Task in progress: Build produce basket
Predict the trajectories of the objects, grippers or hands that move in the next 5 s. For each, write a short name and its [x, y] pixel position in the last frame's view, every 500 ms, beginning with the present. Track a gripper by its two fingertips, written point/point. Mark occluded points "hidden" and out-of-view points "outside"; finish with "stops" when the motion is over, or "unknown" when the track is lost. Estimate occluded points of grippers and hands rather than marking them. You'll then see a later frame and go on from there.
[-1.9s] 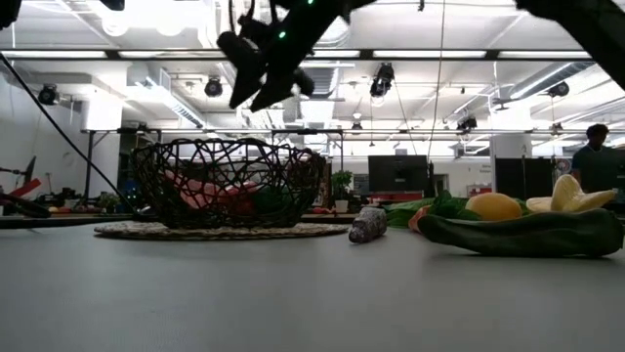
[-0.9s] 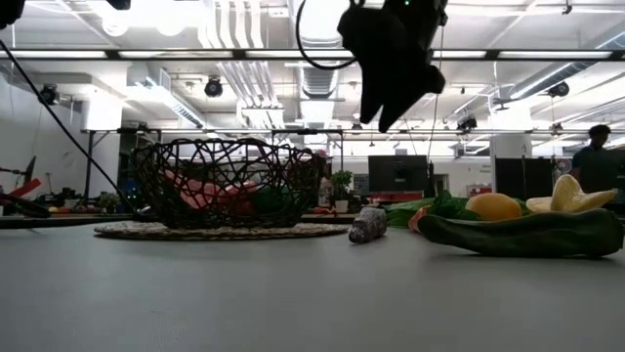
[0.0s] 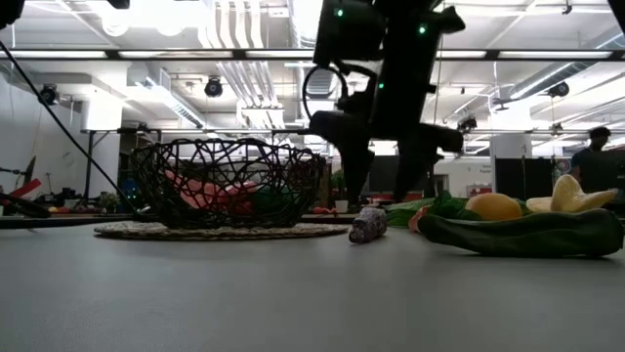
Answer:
purple sweet potato: [368, 225] [378, 225] [375, 220] [376, 182] [364, 116] [322, 58] [304, 34] [303, 35] [304, 41] [274, 61] [236, 85]
robot's left gripper: outside outside outside outside outside outside outside outside outside outside [238, 50]/[249, 48]
robot's right gripper: [353, 209]/[394, 208] [354, 239]/[396, 235] [370, 238]/[384, 237] [375, 191]/[381, 191] [352, 114]/[353, 118] [284, 17]/[284, 23] [289, 2]/[289, 8] [289, 4]/[288, 10] [287, 13]/[287, 23] [305, 7]/[309, 35] [348, 2]/[351, 34]

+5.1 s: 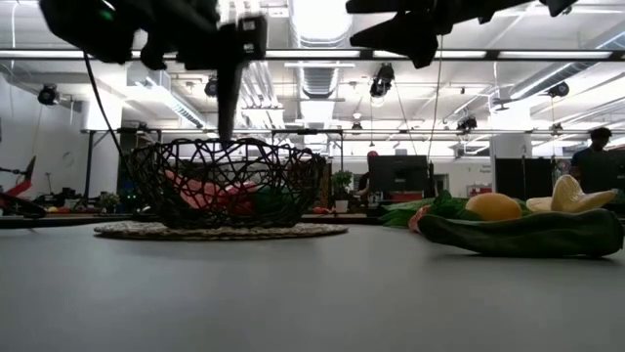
purple sweet potato: [228, 90] [256, 98] [271, 111] [240, 147] [220, 171] [216, 180] [213, 188] stops
orange carrot with leaves: [435, 213] [435, 213] [435, 213] [435, 213] [435, 213] [435, 213] [435, 213] [435, 213] [435, 213] [434, 211] [425, 200]
robot's left gripper: [229, 64]/[241, 64] [217, 92]/[230, 94] [280, 87]/[288, 81] [230, 133]/[240, 132] [228, 154]/[242, 154] [226, 154]/[243, 154] [221, 134]/[238, 134] [239, 102]/[253, 94] [253, 57]/[262, 43] [255, 47]/[264, 33] [255, 46]/[264, 33]
robot's right gripper: [346, 8]/[350, 39] [344, 27]/[349, 53] [345, 30]/[351, 56] [345, 31]/[351, 56] [345, 31]/[351, 57] [347, 38]/[354, 65] [347, 39]/[355, 68] [370, 98]/[385, 123] [409, 175]/[435, 184] [404, 231]/[430, 232] [395, 225]/[404, 225]

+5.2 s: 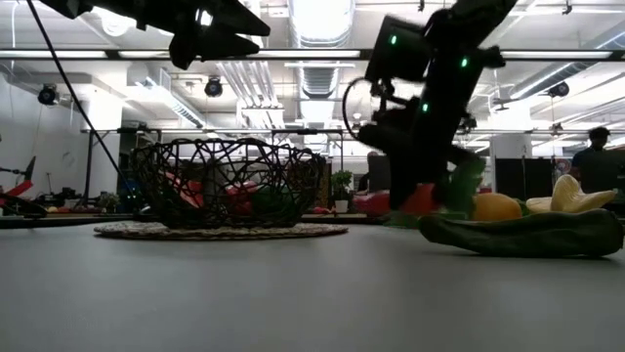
orange carrot with leaves: [421, 196] [422, 110] [374, 38] [369, 38] [372, 25] [362, 50] [356, 55] [326, 69] [280, 66] [235, 119] [237, 158]
robot's left gripper: [255, 46]/[264, 32] [257, 33]/[264, 15] [277, 8]/outside outside outside outside outside outside outside [230, 64]/[232, 63] [238, 105]/[240, 105]
robot's right gripper: [392, 207]/[400, 208] [381, 98]/[378, 107] outside outside outside outside/[309, 11] outside/[309, 23] outside/[335, 29] outside/[385, 22] [384, 27]/[385, 44] [384, 30]/[385, 45]

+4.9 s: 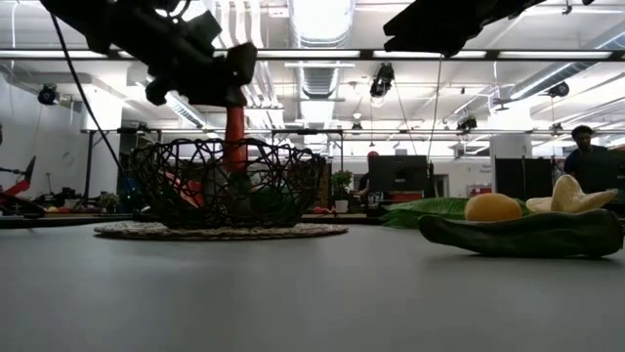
orange carrot with leaves: [236, 156] [238, 164] [239, 171] [251, 177] [253, 180] [248, 180] [241, 182] [237, 186] stops
robot's left gripper: [237, 101]/[240, 100] [239, 111]/[242, 111] [239, 128]/[246, 128] [248, 130]/[256, 128] [248, 141]/[255, 138] [241, 144]/[261, 138] [231, 106]/[252, 97] outside outside outside outside
robot's right gripper: [384, 28]/[385, 45] [385, 30]/[386, 46] [385, 31]/[386, 47] [385, 30]/[386, 47] [385, 32]/[386, 48] [386, 33]/[387, 49] [386, 35]/[387, 50] [387, 36]/[387, 51] [414, 59]/[399, 88] [537, 184]/[490, 188] [560, 243]/[531, 240]

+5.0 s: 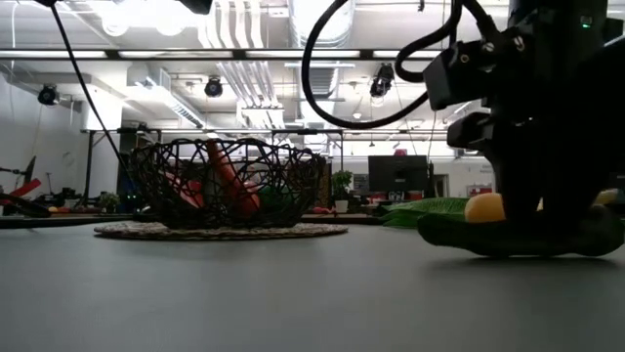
long green pepper: [522, 234] [481, 230] [392, 163] [363, 45] [351, 22] [345, 24] [344, 24] [332, 31] [280, 80] [227, 129] [203, 175]
robot's left gripper: outside outside outside outside outside outside outside outside [269, 19]/[273, 16] [232, 108]/[235, 107] [233, 165]/[236, 166]
robot's right gripper: [560, 243]/[531, 240] [520, 240]/[509, 239] [402, 189]/[395, 188] [355, 12]/[353, 17] [341, 19]/[340, 25] [340, 23]/[339, 28] [340, 20]/[339, 30] outside/[352, 15] outside/[397, 13] outside/[397, 25] outside/[397, 26]

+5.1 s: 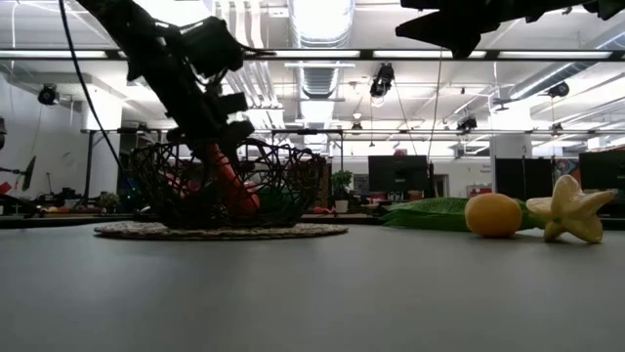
long green pepper: [199, 184] [198, 197] [194, 201] stops
yellow potato: [493, 215] [493, 215] [493, 215] [493, 215] [492, 215] [490, 215] [488, 215] [445, 176] [392, 127] [335, 48] [303, 74]
robot's left gripper: [232, 172]/[235, 173] [229, 177]/[236, 179] [235, 158]/[244, 160] [257, 65]/[263, 56] [260, 19]/[263, 6] [259, 25]/[262, 12] [258, 26]/[260, 14] [255, 27]/[257, 15] [256, 24]/[258, 11] [257, 0]/outside [279, 15]/outside
robot's right gripper: outside/[397, 26] outside/[397, 27] [402, 6]/[399, 37] [408, 59]/[413, 87] [464, 116]/[458, 124] [500, 185]/[474, 176] [502, 219]/[479, 206] [498, 216]/[481, 207] [435, 154]/[428, 155] [345, 37]/[344, 58] [313, 65]/[315, 85]

